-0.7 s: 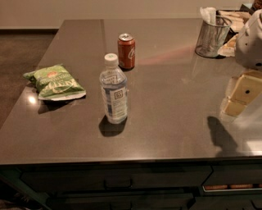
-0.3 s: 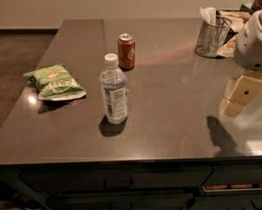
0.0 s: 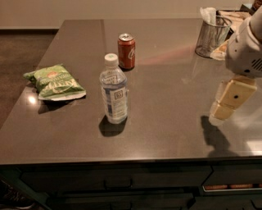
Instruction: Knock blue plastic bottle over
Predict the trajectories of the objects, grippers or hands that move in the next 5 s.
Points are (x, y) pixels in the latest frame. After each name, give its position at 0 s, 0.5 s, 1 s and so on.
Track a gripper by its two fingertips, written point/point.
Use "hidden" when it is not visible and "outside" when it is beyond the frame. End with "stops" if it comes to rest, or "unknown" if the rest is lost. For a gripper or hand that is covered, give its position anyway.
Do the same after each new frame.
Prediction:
clear plastic bottle with blue label: (114, 91) (114, 91) (114, 91) (114, 91) (114, 91) (114, 91) (114, 90) (130, 80) (146, 70) (161, 64) (169, 72)
robot gripper: (215, 123)/(214, 108) (188, 126)/(188, 111) (160, 125)/(163, 110) (131, 121)/(137, 106) (108, 116)/(118, 100) (93, 109)/(106, 92) (93, 94)/(102, 85) (110, 85)/(117, 76) (127, 76)/(133, 67) (143, 73)/(147, 64) (154, 84)/(156, 74)

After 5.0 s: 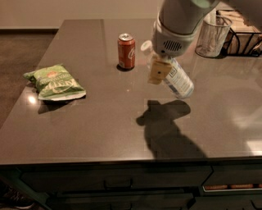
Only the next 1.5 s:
clear plastic bottle with blue label: (169, 72) (169, 82) (169, 90) (169, 94)
robot gripper: (154, 84)/(156, 74) (155, 96)/(157, 84) (155, 106)/(156, 91) (155, 112)/(155, 95)

